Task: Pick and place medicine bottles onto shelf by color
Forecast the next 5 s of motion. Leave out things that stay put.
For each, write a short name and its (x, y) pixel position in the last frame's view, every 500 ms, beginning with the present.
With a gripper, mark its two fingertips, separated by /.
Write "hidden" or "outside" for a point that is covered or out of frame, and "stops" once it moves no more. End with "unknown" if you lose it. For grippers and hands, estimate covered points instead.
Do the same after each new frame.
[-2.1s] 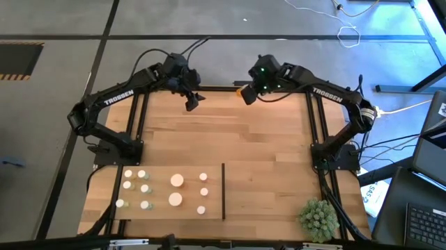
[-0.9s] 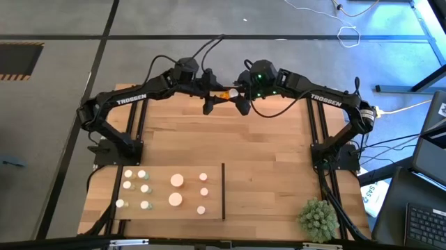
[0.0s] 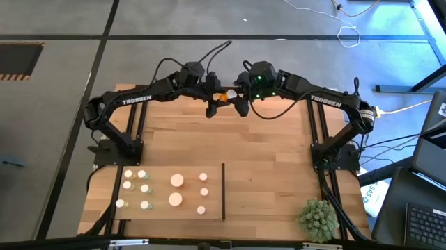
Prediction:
orange medicine bottle with white cap: (228, 95) (228, 95) (228, 95) (228, 95) (228, 94) (228, 95) (227, 95) (222, 94) (209, 102) (193, 120) (180, 133)
robot's left gripper: (230, 93)/(231, 103) (232, 92)/(232, 102) (232, 94)/(232, 101) (232, 94)/(232, 101) (232, 94)/(232, 101) (232, 94)/(232, 101) (232, 95)/(232, 102) (228, 90)/(229, 97) (213, 97)/(212, 104) (196, 122)/(190, 127) (185, 129)/(178, 132)
robot's right gripper: (227, 101)/(230, 93) (227, 100)/(230, 92) (227, 100)/(230, 92) (226, 99)/(230, 91) (226, 100)/(230, 92) (226, 101)/(230, 93) (226, 103)/(230, 91) (233, 101)/(238, 89) (245, 91)/(250, 78) (245, 92)/(250, 80) (247, 106)/(246, 93)

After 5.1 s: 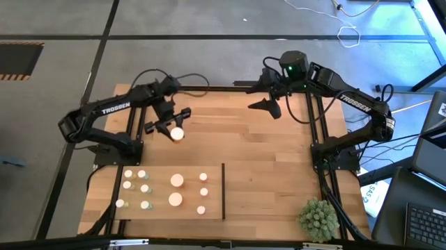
orange medicine bottle with white cap: (178, 135) (178, 145) (178, 154) (178, 158) (177, 160) (176, 165) (177, 169) stops
robot's left gripper: (185, 133)/(178, 136) (183, 147)/(175, 150) (187, 154)/(179, 156) (185, 159)/(177, 162) (185, 160)/(177, 162) (184, 166)/(176, 168) (185, 171)/(177, 172) (189, 170)/(180, 171) stops

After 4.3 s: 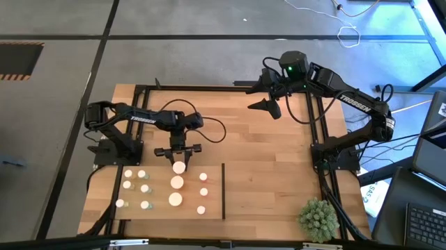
robot's left gripper: (188, 169)/(180, 171) (188, 169)/(179, 171) (189, 169)/(178, 171) (188, 169)/(176, 171) (190, 169)/(176, 172) (191, 169)/(173, 172) (184, 149)/(166, 156) (187, 125)/(174, 138) (175, 108)/(168, 123) (156, 107)/(156, 123) (143, 115)/(144, 132)
robot's right gripper: (248, 107)/(246, 94) (248, 107)/(246, 94) (248, 107)/(246, 94) (248, 107)/(246, 94) (248, 107)/(246, 94) (248, 107)/(246, 94) (248, 107)/(246, 94) (248, 107)/(246, 94) (248, 107)/(246, 94) (247, 107)/(246, 93) (260, 109)/(256, 94)

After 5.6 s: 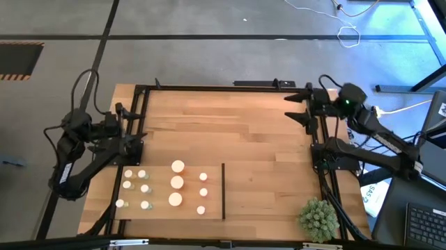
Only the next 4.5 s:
robot's left gripper: (145, 116)/(147, 132) (159, 113)/(159, 129) (167, 114)/(167, 129) (173, 122)/(170, 137) (173, 127)/(168, 141) (172, 131)/(167, 145) stops
robot's right gripper: (283, 112)/(282, 98) (295, 121)/(296, 108) (295, 126)/(296, 113) (295, 130)/(295, 116) (286, 132)/(286, 119) (282, 134)/(282, 121) stops

